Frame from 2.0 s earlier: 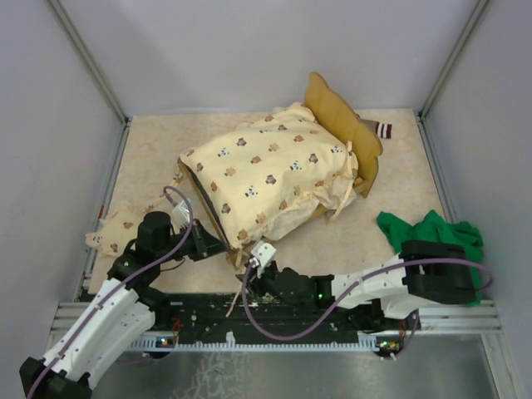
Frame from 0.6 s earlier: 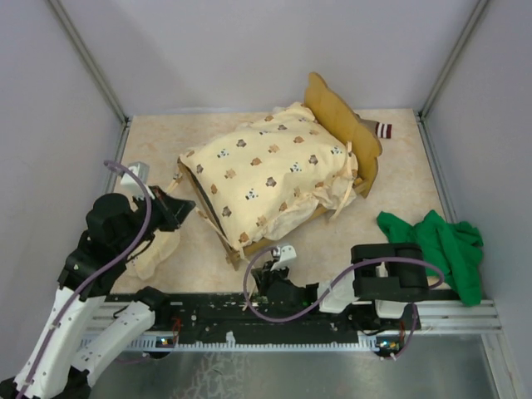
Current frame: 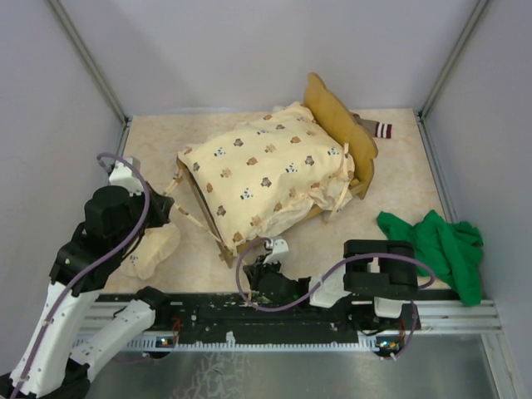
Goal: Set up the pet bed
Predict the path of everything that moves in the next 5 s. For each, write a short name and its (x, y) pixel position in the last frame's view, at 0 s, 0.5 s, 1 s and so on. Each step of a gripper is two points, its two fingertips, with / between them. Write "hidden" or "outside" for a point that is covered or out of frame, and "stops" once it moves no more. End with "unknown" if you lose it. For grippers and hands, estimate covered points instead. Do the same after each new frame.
wooden pet bed frame: (282, 172) (282, 172) (282, 172) (284, 171) (285, 169) (286, 167) (287, 166) stops
large cream animal-print cushion: (265, 173) (265, 173) (265, 173) (266, 172) (267, 170) (269, 168) (271, 166) stops
robot's left gripper: (170, 199)/(170, 199) (179, 230)/(190, 225) (211, 237)/(221, 232) (216, 234)/(219, 232) (215, 222)/(218, 220) (215, 214)/(217, 213) stops
robot's right gripper: (245, 266)/(245, 266) (250, 256)/(261, 247) (260, 239)/(268, 227) (260, 232)/(260, 231) (262, 227)/(262, 226) (262, 218)/(264, 216) (250, 241)/(249, 229) (248, 232)/(246, 223) (245, 225)/(245, 225) (243, 226)/(243, 226) (239, 226)/(243, 222)

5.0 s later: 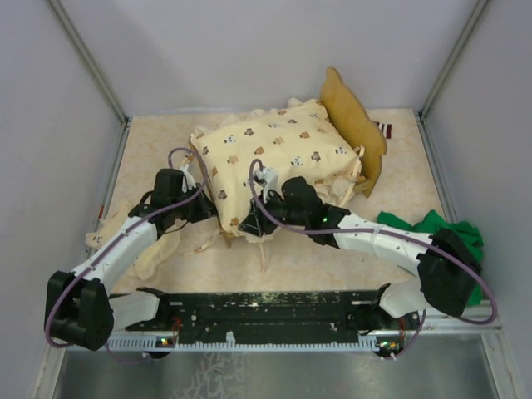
robot's left gripper: (217, 212)/(219, 212) (218, 213)/(220, 212) (218, 213)/(220, 212) (218, 213)/(220, 212) (218, 213)/(220, 212) (218, 213)/(220, 212) (218, 213)/(220, 212) (218, 213)/(220, 212) (218, 213)/(220, 212) (218, 212)/(220, 211) (202, 203)/(205, 203)
robot's right gripper: (238, 228)/(243, 223) (237, 257)/(233, 246) (250, 243)/(246, 234) (254, 234)/(254, 234) (251, 235)/(251, 235) (250, 251)/(245, 244) (253, 238)/(245, 228) (256, 228)/(256, 228) (250, 235)/(250, 235) (248, 258)/(249, 242) (265, 217)/(279, 207)

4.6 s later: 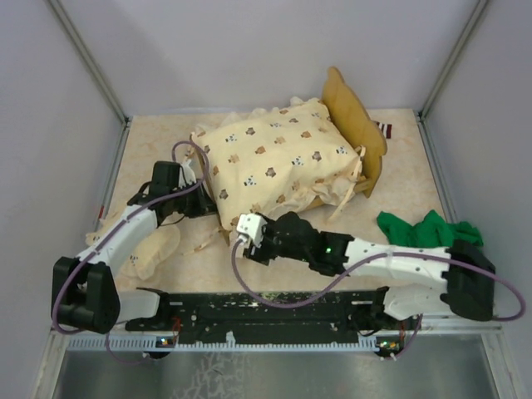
wooden pet bed frame: (290, 163) (282, 165) (274, 166) (269, 169) (265, 172) stops
large cream animal-print cushion: (274, 164) (266, 166) (258, 168) (253, 172) (250, 176) (249, 179) (248, 180) (248, 180) (247, 180) (244, 177) (243, 175)
robot's left gripper: (216, 210)/(218, 210) (196, 201)/(198, 201) (186, 176)/(199, 177) (256, 185)/(264, 199) (295, 198)/(298, 214) (297, 209)/(298, 225) (302, 228)/(302, 228) (291, 217)/(293, 229) (295, 222)/(295, 222) (282, 205)/(282, 205) (274, 199)/(274, 199)
robot's right gripper: (244, 249)/(250, 229) (277, 219)/(292, 212) (321, 196)/(337, 195) (346, 159)/(366, 160) (343, 170)/(346, 170) (342, 189)/(353, 189) (338, 183)/(350, 179) (323, 184)/(334, 170) (322, 188)/(333, 173) (319, 199)/(326, 182) (316, 189)/(322, 170)

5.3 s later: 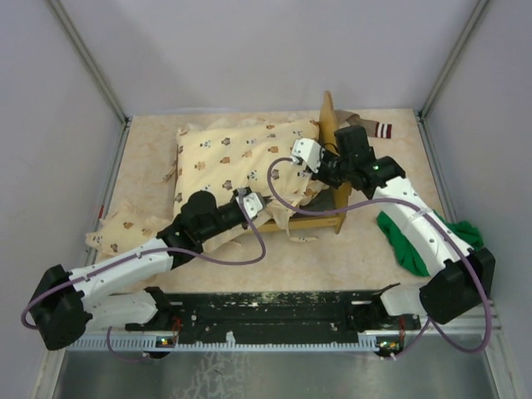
robot's left gripper: (271, 198)/(271, 198) (265, 192)/(265, 192) (265, 192)/(265, 192) (265, 192)/(265, 192) (265, 194)/(265, 194) (264, 194)/(264, 194) (264, 195)/(264, 195) (265, 195)/(265, 195) (263, 194)/(263, 194) (263, 188)/(263, 188) (265, 185)/(265, 185)
robot's right gripper: (316, 174)/(317, 174) (310, 173)/(310, 173) (316, 181)/(316, 181) (314, 196)/(314, 196) (319, 187)/(319, 187) (316, 190)/(316, 190) (314, 201)/(318, 199) (302, 233)/(311, 230) (307, 226)/(317, 223) stops

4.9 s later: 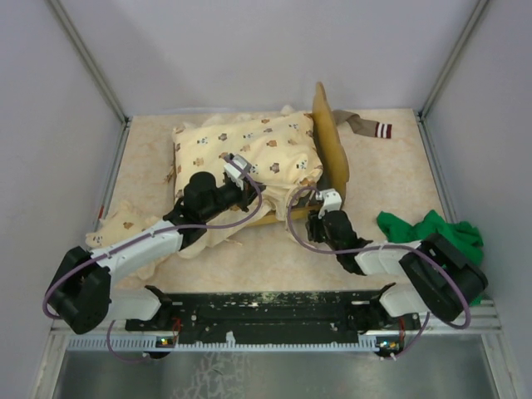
robot's left gripper: (264, 185)/(264, 185) (268, 186)/(268, 186) (284, 187)/(284, 187) (291, 190)/(294, 197) (282, 234)/(283, 246) (293, 239)/(295, 251) (298, 230)/(301, 241) (303, 236)/(303, 236) (301, 234)/(301, 234) (308, 236)/(309, 243) (313, 231)/(315, 239)
robot's right gripper: (307, 223)/(317, 221) (315, 225)/(315, 225) (314, 239)/(314, 239) (311, 247)/(311, 247) (297, 239)/(297, 239) (296, 236)/(296, 236) (297, 234)/(297, 234) (298, 233)/(299, 233) (310, 229)/(310, 229) stops

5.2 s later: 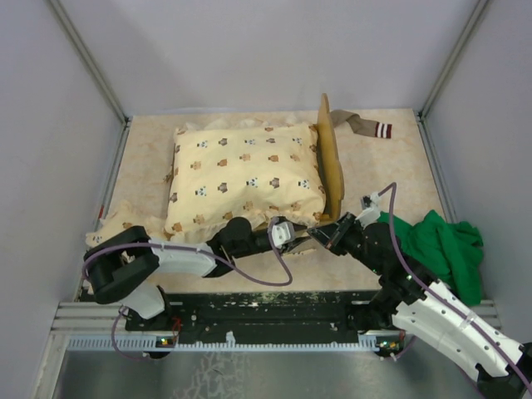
robot's left gripper: (310, 229)/(312, 237) (309, 228)/(311, 236) (313, 232)/(313, 232) (304, 226)/(304, 226) (297, 228)/(297, 228) (297, 228)/(297, 228) (293, 230)/(293, 230) (293, 233)/(293, 233) (295, 235)/(295, 235) stops
robot's right gripper: (309, 230)/(309, 230) (309, 230)/(309, 230) (309, 229)/(310, 230) (323, 243)/(326, 251) (311, 248)/(313, 257) (314, 256)/(316, 265) (305, 255)/(306, 258) (326, 255)/(326, 255) (336, 254)/(338, 259) (330, 249)/(332, 257) (323, 251)/(324, 254)

